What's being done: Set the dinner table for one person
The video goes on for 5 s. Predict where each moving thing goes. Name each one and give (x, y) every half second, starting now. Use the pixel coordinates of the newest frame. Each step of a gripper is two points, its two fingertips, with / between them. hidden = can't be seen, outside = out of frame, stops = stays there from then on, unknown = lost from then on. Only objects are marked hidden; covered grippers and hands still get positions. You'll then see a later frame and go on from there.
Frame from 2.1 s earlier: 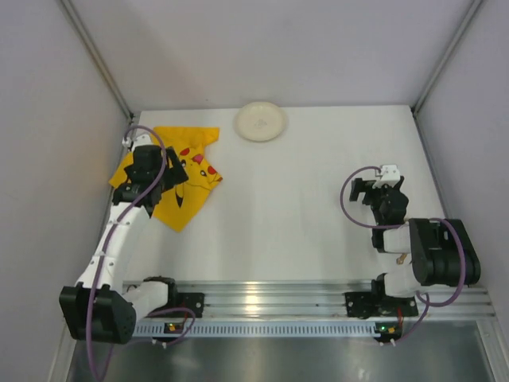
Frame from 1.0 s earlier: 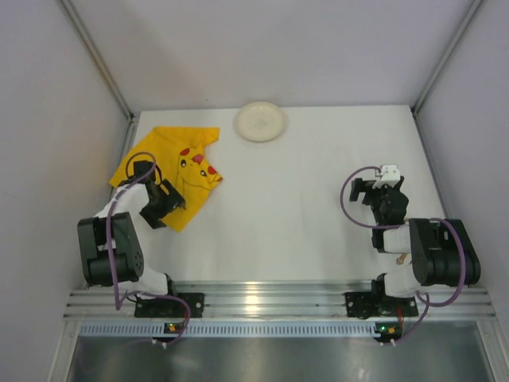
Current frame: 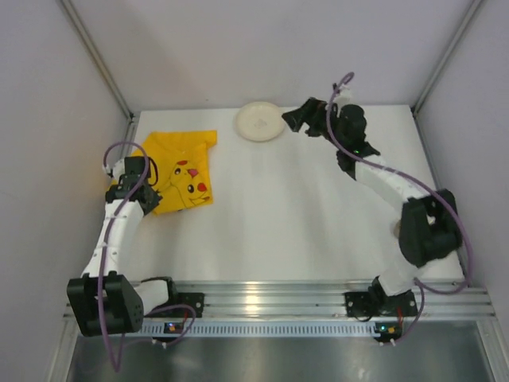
yellow Pikachu placemat: (169, 171) (169, 178) (169, 183) (165, 187) (197, 188) (231, 196) (228, 199) (230, 199) (241, 201) (257, 204) (267, 206)
robot's left gripper: (149, 208)/(149, 208) (159, 219)/(159, 219) (164, 223)/(164, 223) (171, 223)/(171, 223) (174, 222)/(174, 222) (191, 220)/(191, 220) (182, 218)/(182, 218) (184, 219)/(184, 219) (186, 222)/(186, 222) (170, 231)/(196, 222) (176, 205)/(202, 195)
robot's right gripper: (282, 116)/(302, 118) (210, 164)/(229, 169) (194, 178)/(214, 184) (192, 192)/(195, 193) (233, 192)/(233, 192) (267, 208)/(273, 209) (269, 208)/(283, 210) (266, 208)/(266, 208) (315, 198)/(315, 198) (342, 211)/(362, 210) (320, 169)/(347, 171)

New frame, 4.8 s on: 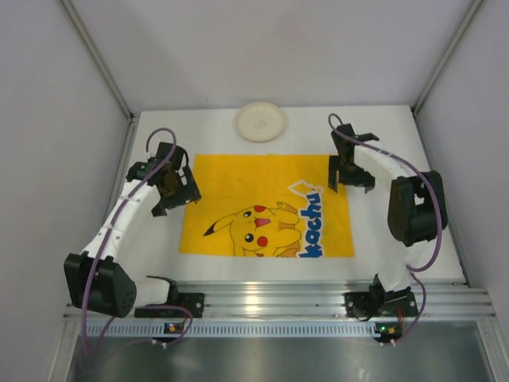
cream round plate: (260, 122) (260, 122) (260, 122) (260, 123) (259, 129) (262, 182) (266, 206) stops
robot's left gripper: (166, 213)/(194, 202) (196, 208)/(220, 201) (194, 219)/(217, 211) (191, 201)/(216, 193) (186, 197)/(211, 190) (181, 194)/(207, 186) (176, 190)/(202, 181) (175, 196)/(200, 186) (179, 197)/(205, 188) stops
robot's right gripper: (339, 191)/(365, 192) (285, 134)/(306, 142) (272, 126)/(284, 142) (274, 131)/(274, 132) (276, 142)/(276, 143) (287, 183)/(288, 183) (286, 204)/(306, 207) (348, 180)/(375, 191) (395, 219)/(419, 238) (394, 219)/(413, 236) (395, 217)/(411, 230)

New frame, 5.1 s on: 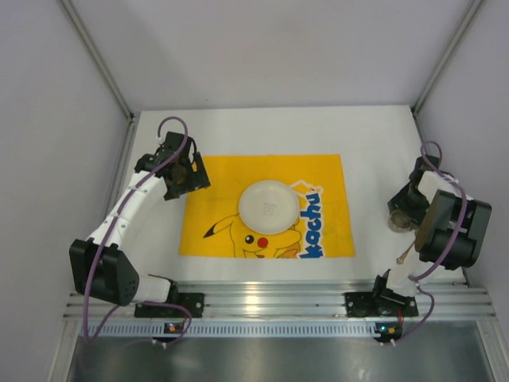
small grey cup: (400, 220) (369, 188) (334, 168) (325, 167) (348, 173) (366, 171) (380, 166) (385, 160) (373, 149) (330, 158) (323, 167)
robot's left gripper: (179, 195)/(205, 187) (178, 202)/(203, 193) (173, 202)/(198, 192) (168, 203)/(194, 193) (175, 205)/(201, 198) (181, 200)/(206, 194) (175, 205)/(200, 197) (171, 210)/(196, 203) (173, 211)/(198, 204) (175, 209)/(200, 201) (172, 208)/(197, 200)
robot's right gripper: (394, 216)/(411, 229) (361, 178)/(380, 187) (321, 164)/(339, 170) (315, 161)/(339, 169) (398, 185)/(421, 205) (392, 209)/(410, 230) (388, 144)/(400, 165) (374, 148)/(381, 159) (377, 141)/(377, 142) (319, 157)/(320, 157) (311, 165)/(317, 167)

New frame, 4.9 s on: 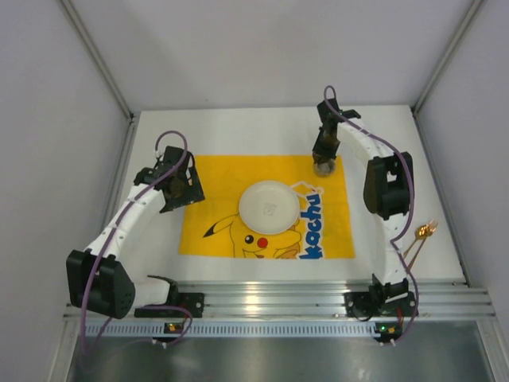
gold spoon: (414, 244) (414, 244) (414, 244) (412, 242) (405, 237) (389, 217) (335, 177) (314, 206) stops
robot's left gripper: (172, 208)/(198, 200) (173, 208)/(199, 200) (180, 210)/(205, 204) (181, 210)/(206, 205) (175, 214)/(200, 208) (172, 216)/(198, 210) (173, 215)/(198, 208) (168, 214)/(195, 205) (165, 216)/(192, 208) (171, 215)/(198, 208) (179, 202)/(205, 196)
robot's right gripper: (316, 163)/(317, 163) (317, 158)/(342, 165) (402, 219)/(423, 239) (404, 232)/(420, 247) (404, 232)/(410, 239) (398, 228)/(399, 228) (341, 168)/(342, 168) (310, 204)/(311, 204) (309, 205)/(317, 206) (361, 197)/(374, 202) (411, 233)/(422, 243)

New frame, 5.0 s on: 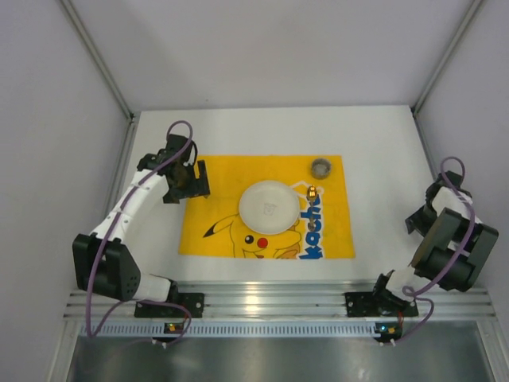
gold fork: hidden (421, 245) (409, 235) (366, 172) (303, 148) (298, 143) (224, 152) (219, 191) (218, 208) stops
robot's left gripper: (179, 201)/(205, 196) (178, 201)/(204, 196) (178, 202)/(204, 197) (203, 186)/(226, 180) (272, 164)/(291, 162) (298, 180)/(298, 180) (236, 183)/(236, 183) (234, 212)/(234, 212) (230, 222)/(231, 219) (219, 226)/(228, 210) (212, 250)/(224, 231)
robot's right gripper: (412, 234)/(423, 244) (420, 242)/(425, 247) (414, 236)/(414, 236) (370, 163)/(371, 164) (300, 142)/(300, 142) (295, 140)/(299, 144) (323, 136)/(338, 151) (325, 141)/(339, 154) (329, 154)/(343, 167) (332, 158)/(345, 171) (333, 157)/(346, 170)

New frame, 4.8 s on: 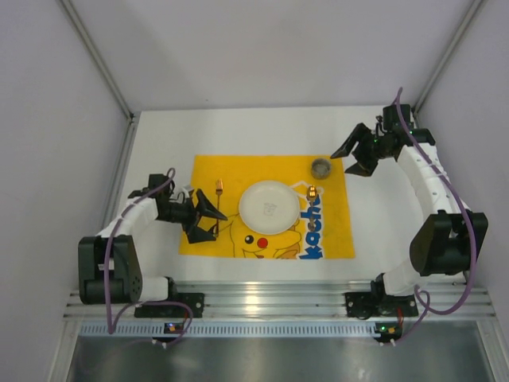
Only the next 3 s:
robot's left gripper: (216, 238)/(226, 219) (184, 206)/(201, 192) (154, 205)/(173, 199) (169, 193)/(185, 190) (167, 188)/(191, 185) stops
robot's right gripper: (333, 157)/(346, 170) (330, 149)/(344, 162) (318, 124)/(342, 132) (321, 142)/(345, 145) (345, 141)/(373, 144) (348, 184)/(376, 185) (353, 186)/(380, 185)

